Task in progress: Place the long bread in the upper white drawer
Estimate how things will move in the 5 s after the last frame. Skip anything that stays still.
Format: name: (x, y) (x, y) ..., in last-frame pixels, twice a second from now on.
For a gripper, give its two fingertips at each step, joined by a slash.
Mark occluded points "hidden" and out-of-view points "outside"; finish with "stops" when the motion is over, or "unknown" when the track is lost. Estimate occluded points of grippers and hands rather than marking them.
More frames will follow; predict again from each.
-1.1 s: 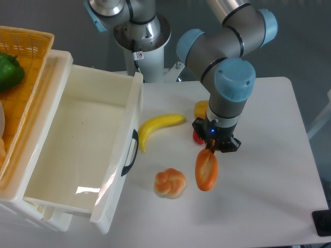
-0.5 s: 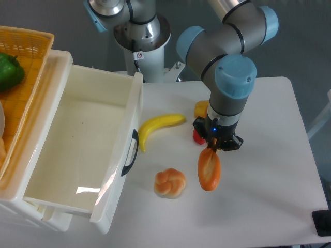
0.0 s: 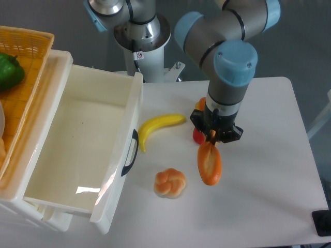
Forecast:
long bread loaf: (208, 144) (193, 133) (169, 118) (140, 106) (104, 111) (87, 126) (81, 134) (78, 143) (78, 166) stops
gripper: (209, 147)/(209, 147) (191, 139)/(191, 139) (167, 120)/(167, 120) (137, 110)/(137, 110) (99, 116)/(99, 116) (84, 132)/(84, 132) (80, 140)/(78, 139) (90, 150)/(67, 139) (92, 151)/(66, 138) (119, 151)/(85, 136) (143, 147)/(107, 135)

